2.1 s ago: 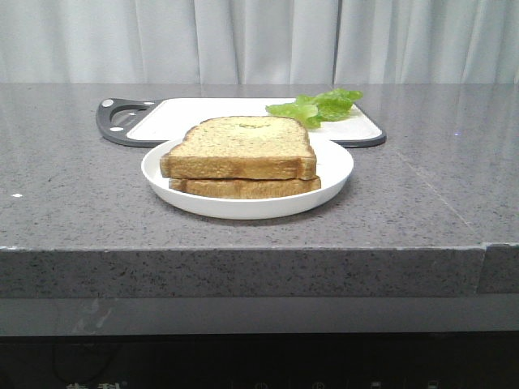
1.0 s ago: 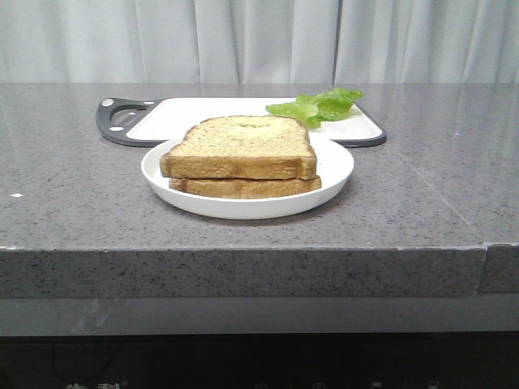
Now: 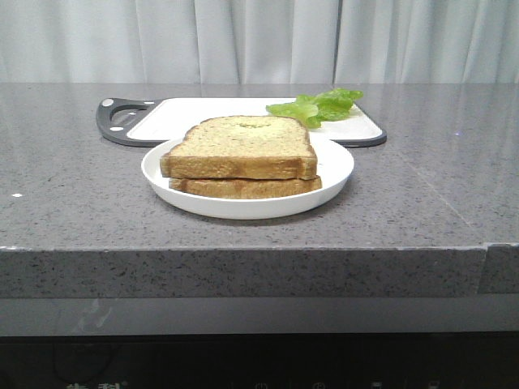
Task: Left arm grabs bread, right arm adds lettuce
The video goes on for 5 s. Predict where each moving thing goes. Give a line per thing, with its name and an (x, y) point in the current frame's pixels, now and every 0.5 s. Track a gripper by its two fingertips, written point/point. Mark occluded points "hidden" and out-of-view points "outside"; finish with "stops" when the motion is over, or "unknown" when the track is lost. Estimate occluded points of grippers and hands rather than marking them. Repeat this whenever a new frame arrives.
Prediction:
toasted bread slice: (240, 148) (240, 148) (240, 148) (240, 148) (240, 148) (238, 148) (236, 148) (232, 140) (202, 26) (67, 1) hidden
robot's left gripper: outside outside outside outside (123, 99)/(169, 73) (173, 158)/(217, 134) (191, 152)/(210, 141) (199, 130)/(202, 128) outside outside outside

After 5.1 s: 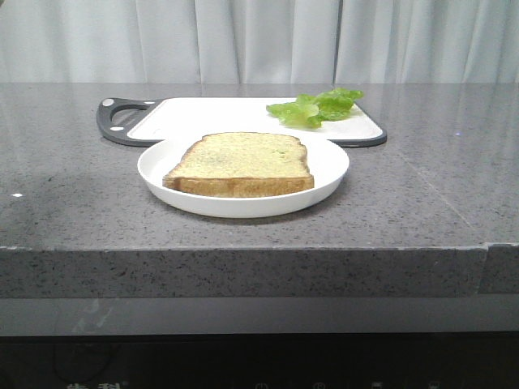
green lettuce leaf: (315, 108) (315, 108) (315, 108) (315, 108) (315, 106) (314, 101) (313, 51) (269, 36) (218, 76) (239, 124) (245, 140)
robot's right gripper: outside outside (386, 50)/(423, 68) (343, 82)/(373, 98) (318, 93)/(343, 110) (325, 100)/(327, 101) (327, 8)/(329, 10) outside (234, 27)/(236, 31) (251, 95)/(254, 100) (266, 93)/(302, 130)

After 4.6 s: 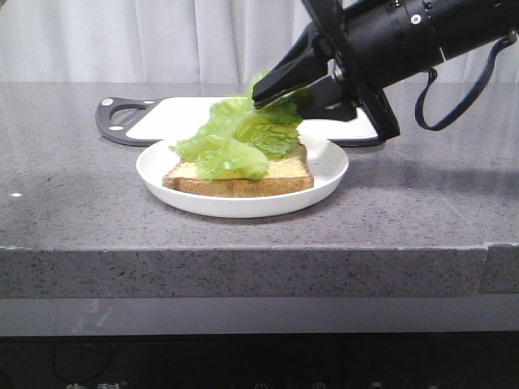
toasted bread slice: hidden hidden hidden (0, 8) (106, 3) (221, 67) (238, 112) (238, 119) stops
green lettuce leaf: (245, 135) (246, 141) (246, 141) (246, 141) (246, 141) (246, 143) (246, 146) stops
robot's left gripper: outside outside outside outside outside (178, 54)/(179, 51) (199, 123)/(204, 116) (177, 107)/(204, 64) outside outside outside
robot's right gripper: (253, 98)/(267, 116) (287, 81)/(326, 116) outside/(490, 23) outside outside outside outside outside outside stops

